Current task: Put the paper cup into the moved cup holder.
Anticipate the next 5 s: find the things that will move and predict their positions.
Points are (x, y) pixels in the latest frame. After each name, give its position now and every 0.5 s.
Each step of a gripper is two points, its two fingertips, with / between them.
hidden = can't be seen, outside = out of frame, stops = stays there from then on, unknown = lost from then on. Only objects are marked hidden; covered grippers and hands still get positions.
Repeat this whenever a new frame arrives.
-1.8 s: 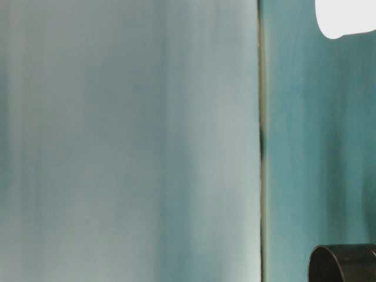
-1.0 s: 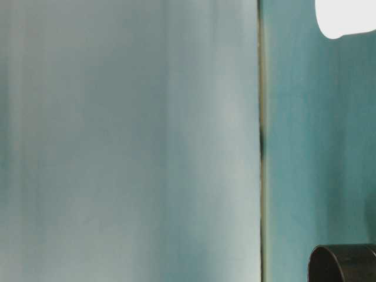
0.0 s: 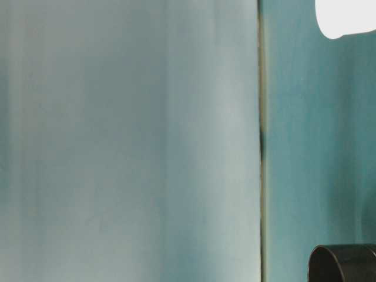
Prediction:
black metal cup holder: (345, 268) (345, 268) (345, 268) (345, 268) (345, 268) (345, 268) (345, 267) (344, 266) (312, 219) (306, 154) (329, 127)
left gripper: outside outside outside outside outside outside outside outside (300, 244)/(290, 237) (311, 203)/(301, 198) (340, 177)/(326, 172)

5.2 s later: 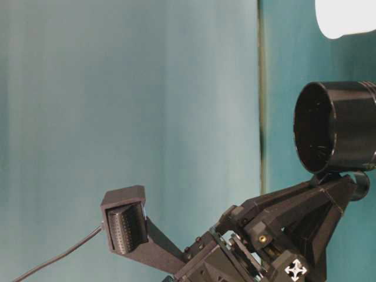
left gripper: (354, 180)/(339, 175) (360, 177)/(339, 173) (366, 175)/(339, 170) (372, 172)/(339, 168) (338, 203)/(307, 193) (303, 234)/(275, 218) (274, 255)/(252, 238) (253, 262)/(241, 253) (241, 267)/(235, 261) (244, 269)/(237, 263) (245, 269)/(238, 263)

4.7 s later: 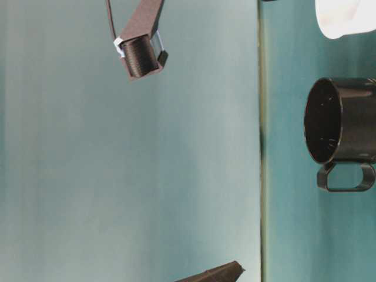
white paper cup: (345, 14) (345, 13) (330, 13) (263, 19) (221, 80) (253, 94) (285, 108) (317, 122) stops
left gripper: (244, 269)/(238, 263) (245, 269)/(238, 263) (245, 269)/(238, 263) (246, 270)/(239, 263) (246, 270)/(239, 263) (248, 269)/(241, 263) (250, 269)/(243, 262) (253, 268)/(246, 262) stops
right gripper: outside outside outside (238, 4)/(235, 1) (209, 70)/(207, 64) (239, 83)/(237, 78) (269, 97)/(267, 92) (299, 110)/(297, 106) (300, 110)/(297, 106) (302, 114)/(295, 101) (306, 122)/(293, 93)

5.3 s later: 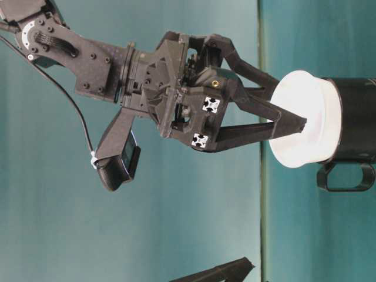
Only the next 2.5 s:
right gripper: (306, 123)/(292, 95) (287, 109)/(280, 84) (273, 87)/(266, 66) (256, 82)/(253, 65) (251, 77)/(254, 67) (250, 74)/(254, 67)

